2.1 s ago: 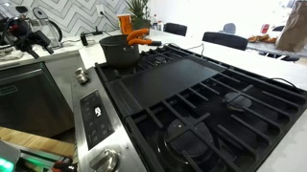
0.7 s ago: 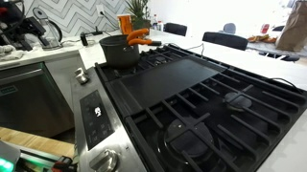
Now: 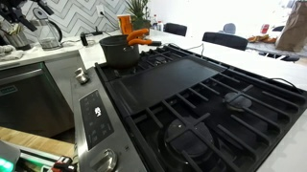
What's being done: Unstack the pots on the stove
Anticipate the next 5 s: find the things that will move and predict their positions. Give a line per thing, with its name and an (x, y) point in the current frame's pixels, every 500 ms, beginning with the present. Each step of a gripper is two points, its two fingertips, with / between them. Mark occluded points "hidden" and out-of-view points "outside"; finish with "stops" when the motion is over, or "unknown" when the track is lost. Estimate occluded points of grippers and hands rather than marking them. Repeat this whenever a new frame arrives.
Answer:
gripper: (52, 15)/(36, 30) (52, 15)/(36, 30) (63, 7)/(43, 23) outside/(66, 14) (113, 4)/(88, 13) (123, 6)/(98, 14) (124, 8)/(99, 15) (135, 15)/(109, 22) (138, 19)/(115, 26) (139, 28)/(116, 32) (142, 30)/(121, 32)

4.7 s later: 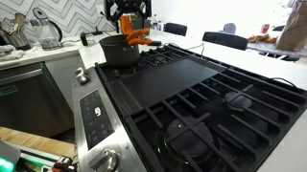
small gray pot with orange handle: (122, 48) (122, 48) (122, 48) (122, 48) (122, 48) (121, 45) (119, 41) (117, 38) (116, 32) (119, 25) (135, 19)
gripper: (141, 29)/(118, 32) (143, 31)/(125, 34) (137, 35)/(127, 37) (136, 36)/(125, 37) (134, 37)/(128, 38) (133, 36)/(127, 36) (129, 23)/(122, 24) (128, 20)/(121, 20) (128, 15)/(121, 15) (126, 4)/(119, 4) outside

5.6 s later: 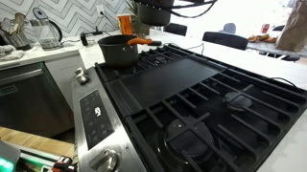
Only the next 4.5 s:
small gray pot with orange handle: (154, 11) (166, 24) (170, 35) (165, 41) (162, 44) (160, 45) stops
gripper: outside (182, 10)/(174, 9) (175, 24)/(169, 24) (171, 30)/(165, 29) (167, 33)/(161, 33) (167, 37)/(160, 37) (169, 37)/(157, 37) (174, 24)/(153, 26) (157, 11)/(136, 14) (127, 10)/(108, 14)

